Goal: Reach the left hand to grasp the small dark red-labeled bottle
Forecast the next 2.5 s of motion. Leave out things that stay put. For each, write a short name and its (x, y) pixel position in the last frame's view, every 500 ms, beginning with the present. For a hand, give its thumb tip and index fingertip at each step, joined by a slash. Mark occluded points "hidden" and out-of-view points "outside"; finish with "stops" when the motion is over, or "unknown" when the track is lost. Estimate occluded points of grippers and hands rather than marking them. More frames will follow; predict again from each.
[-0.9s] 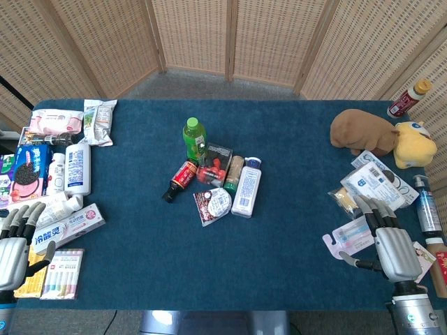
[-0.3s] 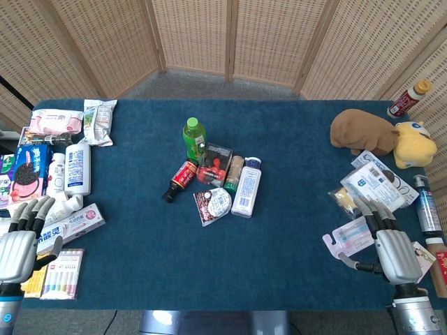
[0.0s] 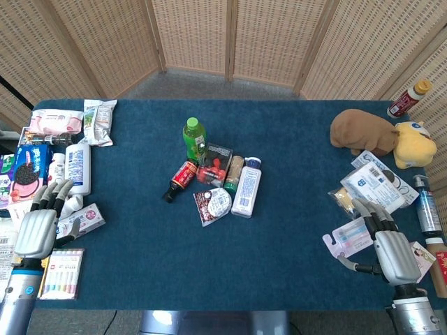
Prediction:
small dark bottle with red label: (180, 179) (181, 179) (177, 176) (173, 171) stops
left robot hand: (78, 220)/(72, 182) (142, 208)/(139, 170) (167, 195)/(162, 157) (162, 185)/(154, 148) (173, 183)/(167, 150) (172, 180)/(171, 157)
right robot hand: (339, 257)/(353, 200) (350, 260)/(367, 204) (359, 266)/(379, 209) (360, 271)/(383, 214) (363, 277)/(387, 220) (371, 283)/(397, 223)

